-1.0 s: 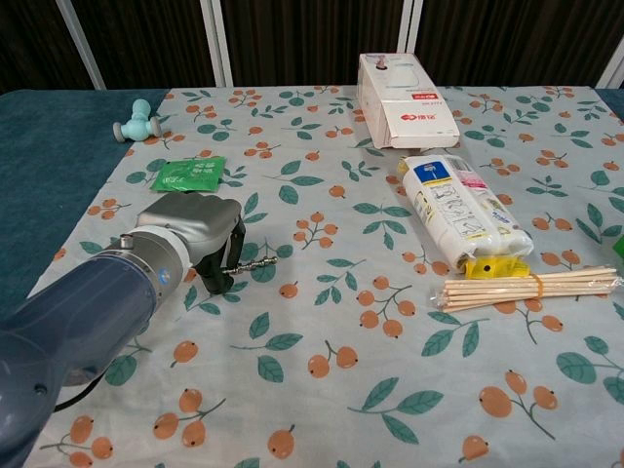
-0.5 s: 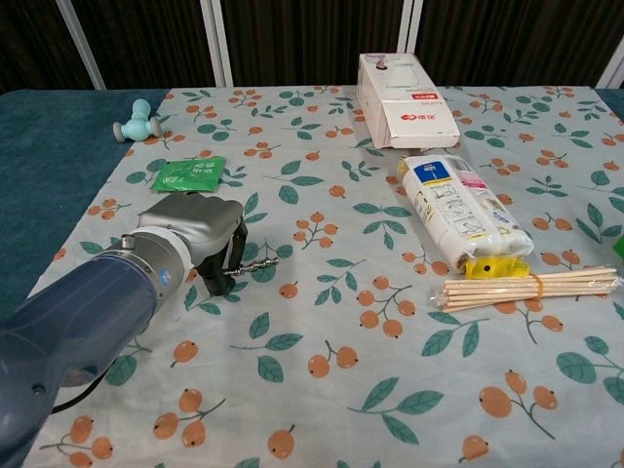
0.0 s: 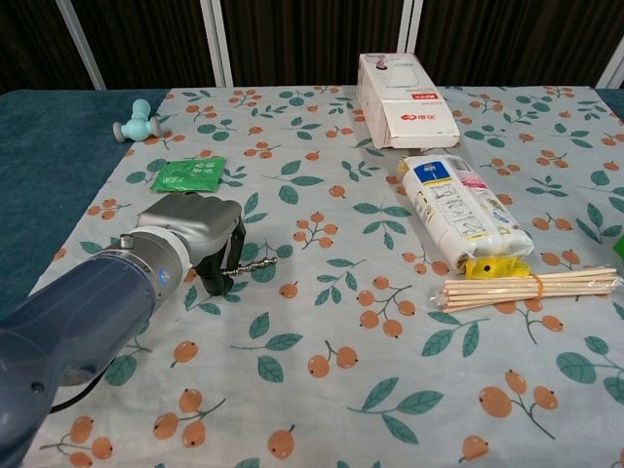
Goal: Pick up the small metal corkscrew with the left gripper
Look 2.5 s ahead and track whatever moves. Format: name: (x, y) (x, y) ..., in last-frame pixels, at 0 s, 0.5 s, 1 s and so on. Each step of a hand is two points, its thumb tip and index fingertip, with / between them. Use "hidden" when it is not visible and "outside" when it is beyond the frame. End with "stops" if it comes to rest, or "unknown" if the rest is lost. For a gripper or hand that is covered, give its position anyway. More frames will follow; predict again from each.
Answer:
small metal corkscrew: (250, 267) (249, 265) (246, 251) (241, 231) (256, 188) (277, 119)
left robot hand: (226, 285)/(231, 271) (225, 281)/(230, 268) (223, 264)/(229, 251) (218, 241)/(226, 227) (237, 198)/(243, 184) (255, 134)/(259, 118)

